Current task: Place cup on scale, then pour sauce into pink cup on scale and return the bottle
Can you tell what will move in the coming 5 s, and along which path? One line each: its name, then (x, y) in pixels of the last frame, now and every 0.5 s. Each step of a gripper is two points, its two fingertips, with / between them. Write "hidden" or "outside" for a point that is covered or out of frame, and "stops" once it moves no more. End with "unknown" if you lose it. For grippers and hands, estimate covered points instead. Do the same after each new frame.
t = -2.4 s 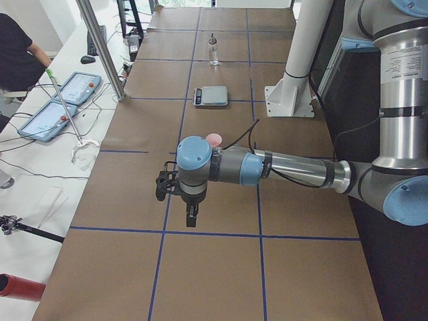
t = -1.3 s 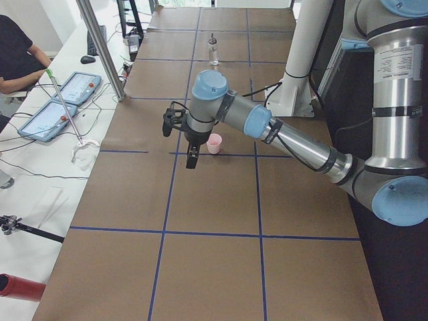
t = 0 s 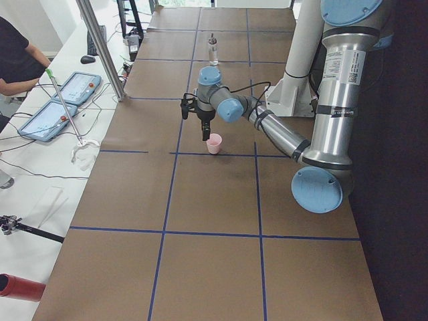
pink cup: (214, 143) (214, 143) (214, 143) (214, 143) (215, 143) (216, 138) (213, 115) (212, 97) (211, 82) stops
robot's left gripper: (204, 140)/(204, 124) (210, 147)/(207, 133) (214, 153)/(211, 139) (218, 154)/(215, 141) (219, 154)/(217, 145) (220, 143)/(220, 142) (215, 117)/(215, 116) (214, 89)/(214, 89) stops

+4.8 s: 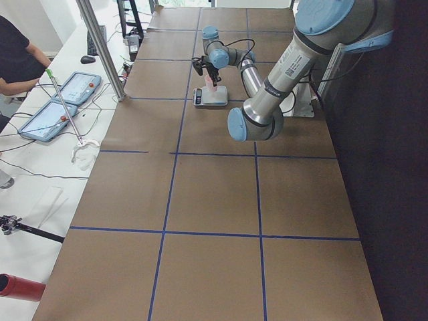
robot's left gripper: (216, 86)/(215, 86) (215, 88)/(215, 87) (216, 91)/(214, 88) (219, 88)/(213, 78) (220, 81)/(215, 69) (214, 87)/(211, 74) (210, 95)/(209, 81) (205, 105)/(206, 91) (200, 118)/(204, 105) (193, 136)/(200, 124) (190, 154)/(199, 141)
robot's right gripper: (211, 3)/outside (211, 3)/outside (210, 3)/outside (210, 3)/outside (210, 1)/outside outside (219, 7)/(219, 3) (225, 22)/(227, 17) (229, 33)/(229, 27) (227, 44)/(227, 37) (224, 52)/(224, 44)

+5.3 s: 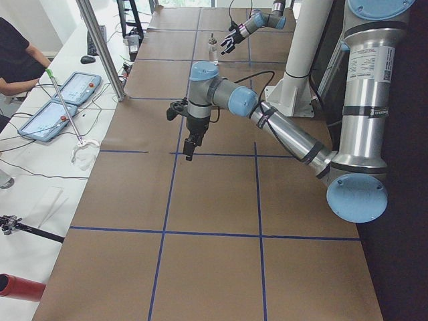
clear glass sauce bottle: (213, 51) (213, 51) (213, 51) (213, 51) (213, 51) (212, 50) (210, 48) (205, 42) (199, 36) (194, 29) (197, 33)
robot's left gripper: (189, 160)/(198, 146) (188, 161)/(198, 147) (188, 161)/(198, 147) (188, 160)/(197, 147) (187, 159)/(196, 146) (186, 159)/(195, 145) (186, 157)/(194, 142) (186, 155)/(194, 141) (186, 160)/(195, 146) (174, 193)/(189, 176) (170, 231)/(186, 212)
robot's right gripper: (223, 54)/(222, 47) (222, 57)/(221, 49) (220, 59)/(220, 50) (217, 59)/(216, 50) (214, 57)/(214, 48) (212, 57)/(212, 49) (210, 55)/(210, 49) (203, 46)/(202, 39) (195, 39)/(193, 32) (192, 36)/(190, 27) (196, 42)/(193, 31)

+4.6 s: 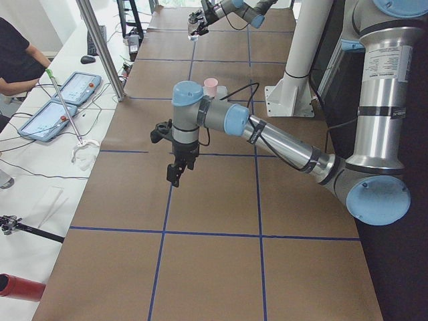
clear glass sauce bottle: (193, 27) (199, 35) (204, 43) (207, 51) (206, 52) stops
robot's left gripper: (171, 204)/(187, 187) (169, 236)/(185, 216) (166, 237)/(183, 218) (164, 235)/(182, 217) (164, 236)/(181, 217) (163, 236)/(181, 217) (163, 236)/(181, 218) (163, 236)/(181, 217) (162, 235)/(180, 216) (160, 233)/(178, 215) (158, 231)/(177, 213)
robot's right gripper: (193, 37)/(190, 28) (198, 44)/(196, 33) (205, 52)/(203, 42) (205, 62)/(204, 52) (204, 63)/(203, 53) (203, 59)/(201, 50) (201, 57)/(200, 49) (201, 55)/(199, 48) (200, 54)/(199, 47) (200, 55)/(198, 47) (200, 58)/(198, 49)

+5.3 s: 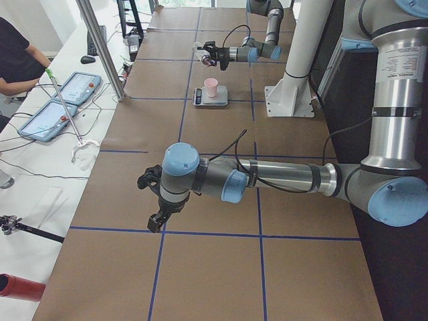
clear glass sauce bottle: (204, 56) (205, 52) (207, 48) (208, 45) (207, 45) (208, 45) (208, 44) (209, 44) stops
robot's left gripper: (158, 229)/(177, 212) (157, 228)/(177, 210) (157, 226)/(176, 209) (156, 225)/(175, 208) (155, 221)/(175, 205) (154, 219)/(174, 203) stops
robot's right gripper: (200, 60)/(198, 50) (201, 58)/(199, 47) (204, 54)/(203, 43) (205, 53)/(205, 44) (205, 53)/(205, 46) (204, 49)/(205, 43) (205, 48)/(207, 43) (207, 51)/(208, 46) stops

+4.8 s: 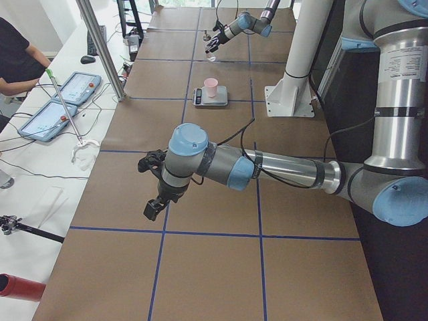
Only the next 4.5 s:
robot's left gripper: (153, 218)/(173, 202) (152, 218)/(173, 202) (152, 217)/(172, 201) (152, 217)/(172, 201) (152, 216)/(173, 200) (152, 213)/(173, 198) (152, 212)/(173, 197) (153, 212)/(174, 197) (155, 210)/(175, 195) (160, 211)/(180, 195)
robot's right gripper: (207, 53)/(208, 48) (207, 53)/(208, 48) (208, 54)/(210, 46) (209, 54)/(211, 46) (214, 53)/(216, 44) (224, 52)/(225, 43) (234, 40)/(235, 31) (225, 19)/(226, 10) (211, 3)/outside outside

